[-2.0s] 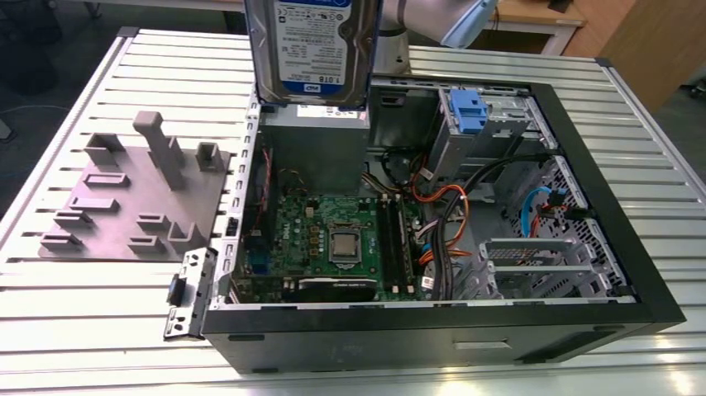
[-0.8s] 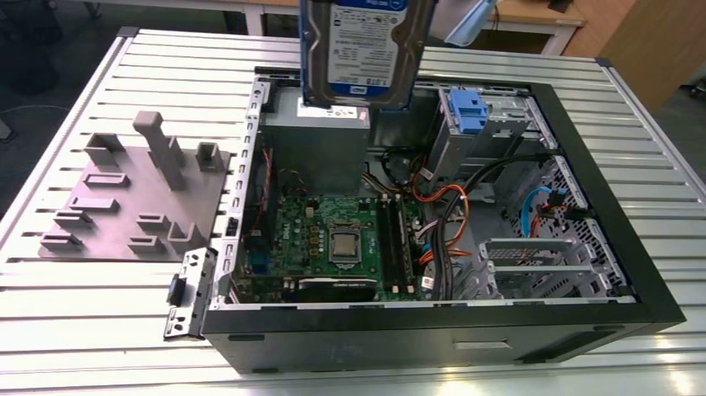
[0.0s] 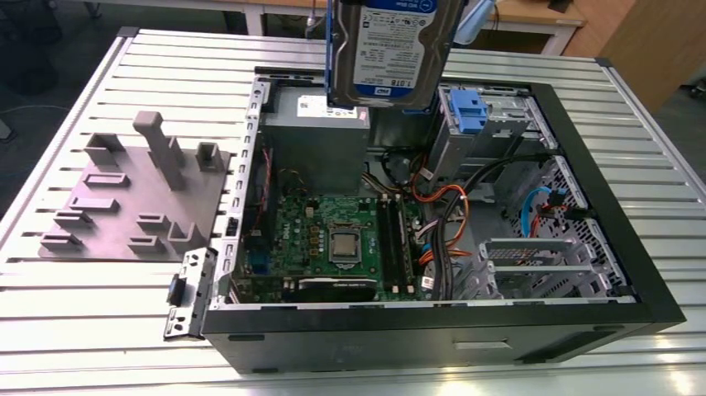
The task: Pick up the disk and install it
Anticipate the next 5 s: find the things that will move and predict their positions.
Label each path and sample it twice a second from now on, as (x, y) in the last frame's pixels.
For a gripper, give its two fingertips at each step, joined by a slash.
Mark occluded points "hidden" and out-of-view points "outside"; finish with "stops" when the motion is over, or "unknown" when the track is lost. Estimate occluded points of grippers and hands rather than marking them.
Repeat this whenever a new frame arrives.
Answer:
hard disk in blue caddy: (393, 25) (393, 25) (393, 25) (393, 26) (394, 26) (395, 29) (396, 36) (398, 43) (400, 50) (402, 57) (407, 62)
gripper: outside/(354, 1) outside/(354, 1) outside/(354, 1) outside/(355, 1) outside/(355, 2) outside/(355, 3) outside/(355, 8) (356, 1)/(356, 19) (357, 4)/(356, 22) (357, 14)/(357, 33) (358, 21)/(357, 42)

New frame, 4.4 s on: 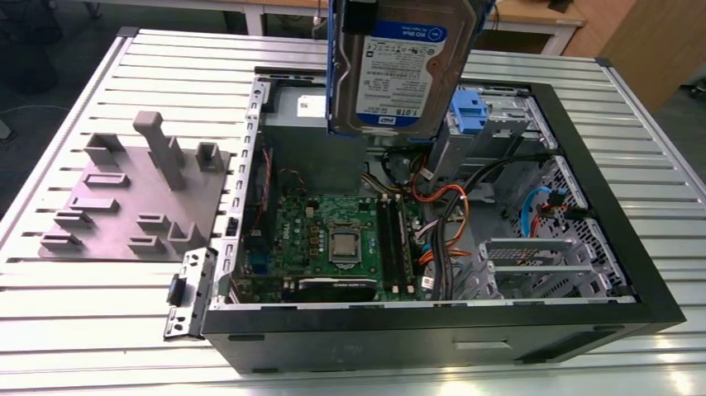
hard disk in blue caddy: (402, 56) (406, 61) (411, 67) (416, 72) (420, 77) (421, 77) (421, 78) (423, 80) (432, 87) (441, 95) (449, 102)
gripper: (357, 12)/(357, 31) (358, 20)/(357, 40) (360, 25)/(360, 46) (371, 28)/(371, 49) (377, 30)/(378, 50) (378, 31)/(379, 52) (378, 32)/(379, 52) (378, 32)/(379, 52) (378, 37)/(379, 59) (381, 53)/(382, 75) (397, 62)/(400, 85)

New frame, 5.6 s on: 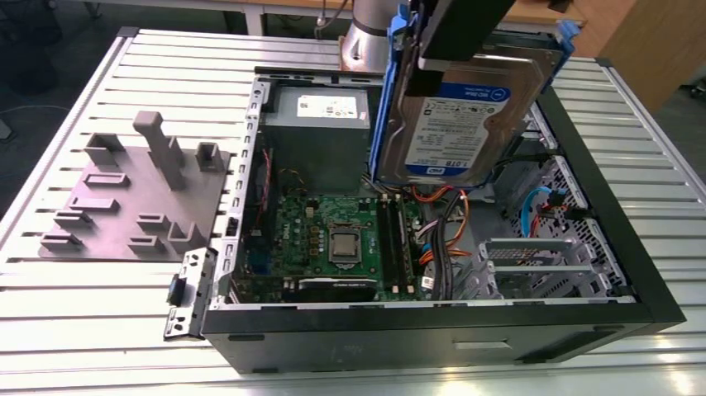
hard disk in blue caddy: (460, 111) (465, 119) (469, 128) (474, 135) (480, 137) (481, 137) (482, 139) (490, 147) (497, 154) (508, 163) (529, 172)
gripper: (415, 67)/(418, 90) (416, 74)/(420, 98) (419, 88)/(423, 114) (432, 94)/(437, 119) (435, 95)/(440, 120) (435, 95)/(440, 121) (435, 95)/(440, 121) (436, 101)/(441, 127) (446, 114)/(451, 141) (467, 124)/(474, 151) (488, 133)/(496, 160)

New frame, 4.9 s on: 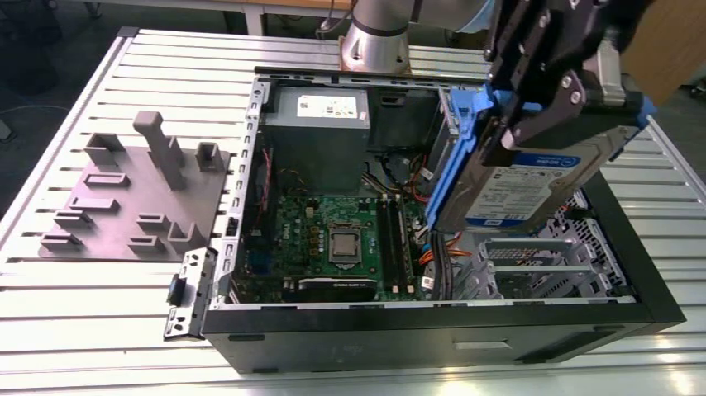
hard disk in blue caddy: (526, 171) (542, 178) (556, 184) (569, 189) (579, 192) (588, 195) (589, 200) (589, 205) (588, 208) (587, 211) (585, 213)
gripper: (484, 131)/(492, 158) (502, 140)/(511, 167) (518, 149)/(528, 176) (533, 153)/(543, 180) (544, 156)/(555, 183) (555, 160)/(567, 186) (558, 165)/(569, 192) (558, 170)/(569, 197) (559, 174)/(570, 201) (556, 178)/(567, 205) (553, 182)/(564, 209)

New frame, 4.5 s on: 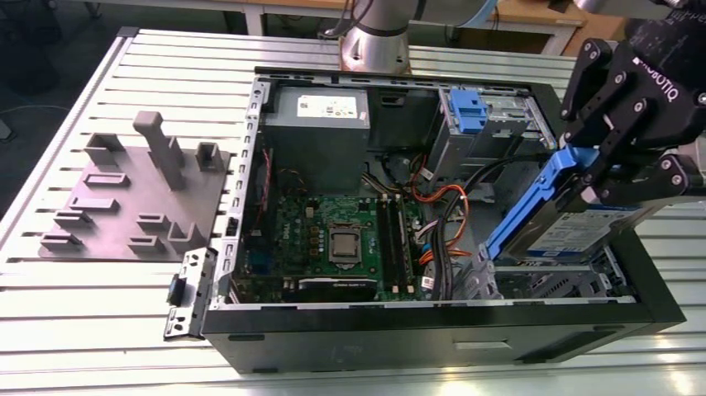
hard disk in blue caddy: (587, 211) (585, 213) (583, 215) (580, 218) (573, 224) (558, 238) (543, 251) (528, 264) (522, 270) stops
gripper: (556, 178)/(567, 205) (553, 182)/(564, 209) (549, 187)/(560, 214) (549, 188)/(559, 215) (549, 189)/(559, 215) (546, 185)/(560, 221) (541, 190)/(555, 228) (538, 204)/(546, 226) (538, 219)/(539, 222) (535, 225)/(535, 226) (530, 231)/(530, 231)

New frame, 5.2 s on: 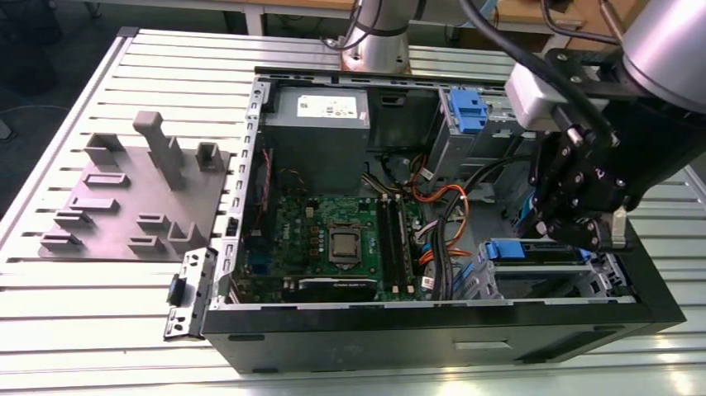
gripper: (529, 233)/(529, 233) (524, 237)/(524, 238) (521, 241)/(521, 242) (521, 241)/(521, 242) (521, 241)/(521, 242) (523, 242)/(523, 242) (541, 242)/(541, 242) (562, 242)/(562, 242) (579, 241)/(579, 242) stops

